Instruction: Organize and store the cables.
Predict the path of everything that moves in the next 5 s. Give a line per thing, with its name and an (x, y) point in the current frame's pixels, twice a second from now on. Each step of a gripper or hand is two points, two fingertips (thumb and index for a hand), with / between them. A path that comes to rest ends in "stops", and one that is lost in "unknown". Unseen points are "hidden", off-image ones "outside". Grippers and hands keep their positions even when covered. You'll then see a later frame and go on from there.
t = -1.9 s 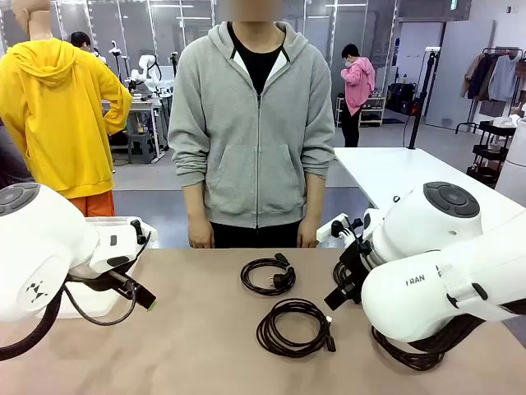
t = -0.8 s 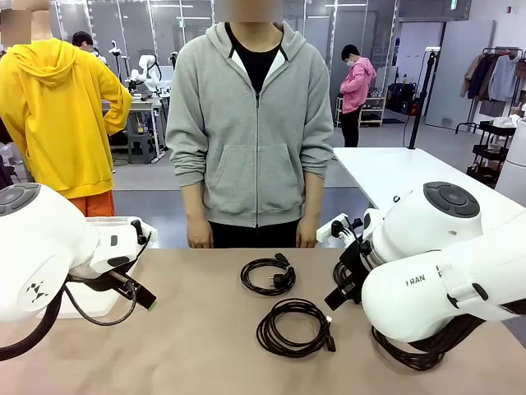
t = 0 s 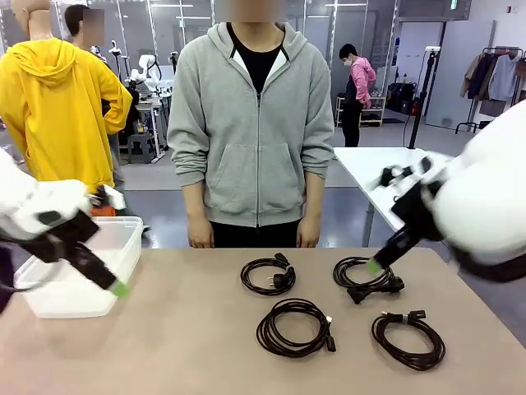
coiled black power cord: (367, 279) (367, 279) (367, 279) (367, 279) (367, 279) (356, 262) (338, 234) (320, 206) (321, 188) (334, 177) (348, 168)
hand on the left: (212, 246)/(206, 251) (214, 246)/(208, 251) (209, 246)/(203, 252) (209, 246)/(204, 254) (230, 246)/(224, 254) (263, 234)/(261, 244) (286, 215)/(289, 230) (309, 195)/(318, 216) (332, 180)/(343, 197) (354, 167)/(364, 175) (374, 154)/(383, 160)
hand on the right: (298, 245)/(303, 250) (297, 244)/(302, 249) (292, 240)/(295, 246) (302, 234)/(307, 242) (350, 235)/(369, 243) (362, 230)/(388, 242) (347, 211)/(365, 222) (332, 192)/(341, 202) (333, 176)/(339, 185) (346, 162)/(353, 169) (355, 151)/(363, 156)
robot's left gripper: (123, 294)/(106, 275) (17, 285)/(22, 258) outside outside stops
robot's right gripper: (397, 245)/(374, 266) (491, 231)/(486, 253) outside stops

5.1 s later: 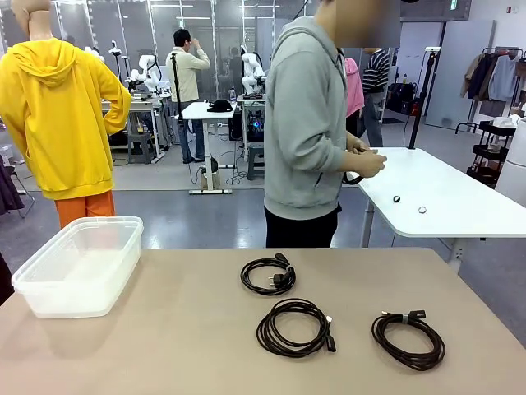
coiled black power cord: (351, 167) (364, 165) (373, 164) hidden hidden hidden hidden hidden (359, 151) (365, 151) (368, 149)
hand on the left: (377, 151)/(386, 159) (390, 184)/(396, 186) (395, 180)/(399, 184) outside outside outside outside (359, 140)/(368, 145) (361, 142)/(371, 146) (363, 145)/(372, 149) (365, 144)/(374, 149)
hand on the right: (355, 150)/(364, 154) outside (370, 151)/(379, 152) outside outside outside outside (353, 136)/(365, 140) (356, 137)/(367, 140) (361, 140)/(373, 141) (362, 140)/(375, 139)
robot's right gripper: outside outside (440, 210)/(413, 220) (354, 220)/(321, 227) (332, 231)/(300, 238) (334, 229)/(302, 236) (319, 253)/(286, 255) (310, 260)/(280, 261) (305, 268)/(275, 268) (294, 274)/(279, 273) (289, 272)/(286, 272)

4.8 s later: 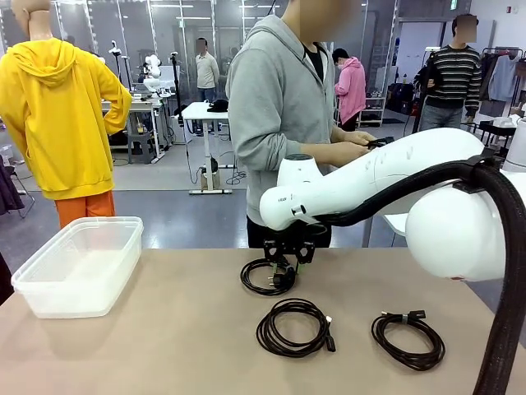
coiled black power cord: (268, 275) (264, 272) (264, 263) (260, 248) (261, 251) (221, 263) (196, 278) (200, 292) (197, 300) stops
coiled black power cord: (369, 151) (366, 146) hidden (351, 171) hidden hidden hidden hidden hidden hidden (346, 155)
hand on the left: (364, 146)/(373, 151) (366, 142)/(375, 147) (355, 139)/(365, 144) outside outside outside (364, 121)/(374, 125) (365, 121)/(375, 126) (366, 125)/(376, 132) (360, 129)/(371, 135) outside
hand on the right: (364, 142)/(376, 141) (360, 137)/(372, 137) (358, 135)/(368, 135) outside outside outside (366, 123)/(377, 123) (367, 123)/(378, 125) (368, 125)/(379, 127) (368, 125)/(380, 128) outside
robot's right gripper: (298, 272)/(277, 271) (292, 271)/(285, 270) (289, 258)/(284, 258) (286, 237)/(280, 236) (286, 240)/(280, 239) (243, 241)/(237, 240) (219, 265)/(212, 263) (231, 284)/(224, 283) (235, 291)/(207, 289) (238, 280)/(204, 278) (273, 235)/(239, 237)

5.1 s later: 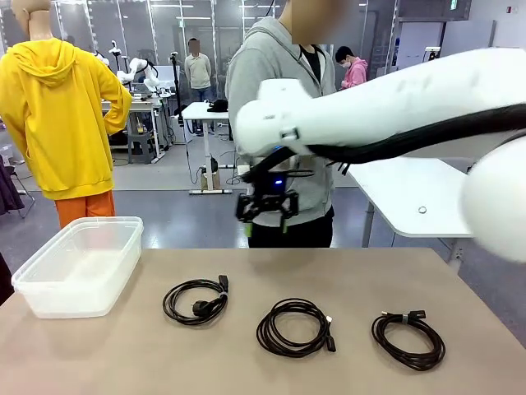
coiled black power cord: (346, 155) (345, 154) (341, 156) (335, 160) (328, 165) (320, 170) (329, 170) (350, 172) (356, 179) (358, 188) (348, 189)
hand on the left: outside (364, 137)/(371, 143) (358, 139)/(365, 147) (348, 143)/(356, 153) (337, 147)/(346, 158) (326, 152)/(334, 162) (334, 157)/(342, 164) (347, 163)/(355, 172) (348, 171)/(356, 182) (350, 180)/(356, 193) (339, 181)/(348, 195)
hand on the right: outside (366, 132)/(376, 133) (361, 136)/(369, 140) (353, 142)/(357, 151) (343, 149)/(345, 161) (332, 154)/(335, 165) (340, 154)/(341, 167) (358, 164)/(356, 176) (366, 174)/(369, 185) (366, 183)/(373, 192) (354, 183)/(358, 193)
robot's left gripper: outside outside outside outside outside (68, 247)/(55, 230) (200, 247)/(171, 236) (215, 244)/(185, 234) (216, 243)/(185, 235) (233, 256)/(195, 253) (246, 255)/(207, 254)
robot's right gripper: (285, 231)/(253, 234) (357, 242)/(327, 248) (397, 245)/(365, 253) (387, 244)/(357, 252) (403, 250)/(377, 261) (491, 262)/(473, 278) outside stops

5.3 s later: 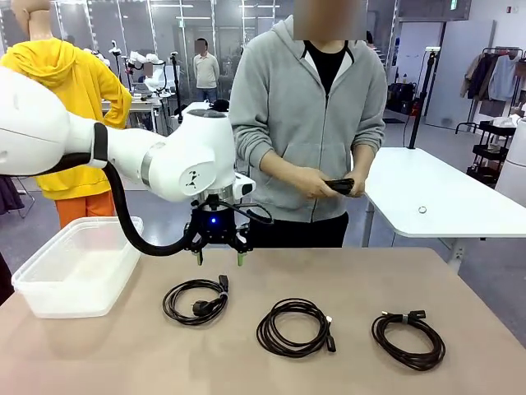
coiled black power cord: (196, 301) (196, 301) (196, 301) (196, 301) (196, 301) (196, 301) (194, 302) (195, 295) (192, 282) (188, 270) (156, 248)
coiled black power cord: (341, 187) (349, 223) (357, 260) (354, 281) (353, 286) (352, 285) (350, 281) stops
small dark cable tie: hidden hidden (358, 270) (355, 292) (353, 298) (353, 300) (351, 295) stops
hand on the left: (330, 180)/(341, 195) (307, 204)/(312, 215) (283, 227)/(283, 235) (235, 189)/(233, 203) outside outside outside (207, 231)/(203, 239) outside outside (244, 247)/(237, 255)
hand on the right: (346, 182)/(349, 193) (357, 216)/(364, 223) (368, 250)/(378, 252) (352, 276)/(374, 280) (323, 276)/(353, 294) (319, 276)/(352, 299) (364, 281)/(378, 287) (355, 281)/(371, 289) (339, 249)/(347, 256) (329, 231)/(332, 238) (332, 237)/(335, 243)
robot's left gripper: (240, 261)/(203, 260) (233, 278)/(199, 279) (237, 290)/(203, 290) (237, 290)/(203, 290) (235, 298)/(206, 298) (231, 300)/(211, 300) (226, 300)/(219, 300) (224, 284)/(218, 284) (219, 261)/(212, 260) (220, 262)/(213, 262) (189, 232)/(182, 230)

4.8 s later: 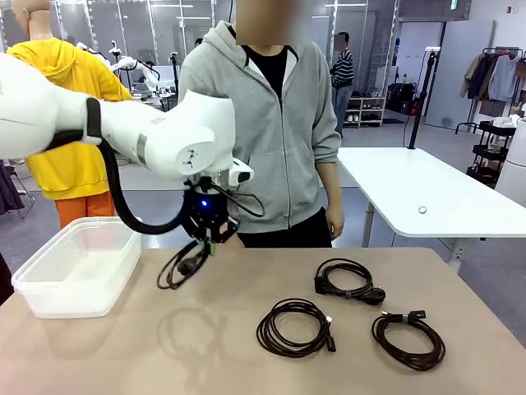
coiled black power cord: (184, 263) (113, 226) (42, 234) (59, 251) (76, 268) (86, 278) stops
coiled black USB cable: (295, 328) (295, 328) (295, 328) (289, 322) (284, 316) (275, 292) (283, 238) (336, 204) (338, 188) (342, 175) (349, 179)
hand on the left: (244, 248)/(236, 256) (245, 245)/(239, 253) (294, 247)/(292, 256) (294, 263)/(293, 273) (293, 280)/(295, 291) (287, 275)/(289, 285) (293, 228)/(294, 236) (340, 191)/(341, 199) (350, 177)/(355, 185) (358, 167)/(365, 176) (358, 175)/(362, 184)
hand on the right: (330, 233)/(331, 239) (334, 243)/(339, 248) (353, 235)/(354, 241) (342, 230)/(343, 237) (330, 225)/(332, 232) (329, 226)/(330, 233) (340, 220)/(341, 227) (346, 173)/(352, 182) (350, 169)/(356, 178) (353, 166)/(360, 176) (355, 172)/(361, 182)
robot's left gripper: (210, 250)/(204, 249) (140, 215)/(134, 213) (74, 221)/(67, 219) (91, 242)/(85, 241) (113, 255)/(86, 249) (114, 251)/(82, 245) (114, 251)/(81, 245) (114, 251)/(81, 245) (114, 251)/(81, 245) (125, 226)/(93, 220) (107, 265)/(87, 251)

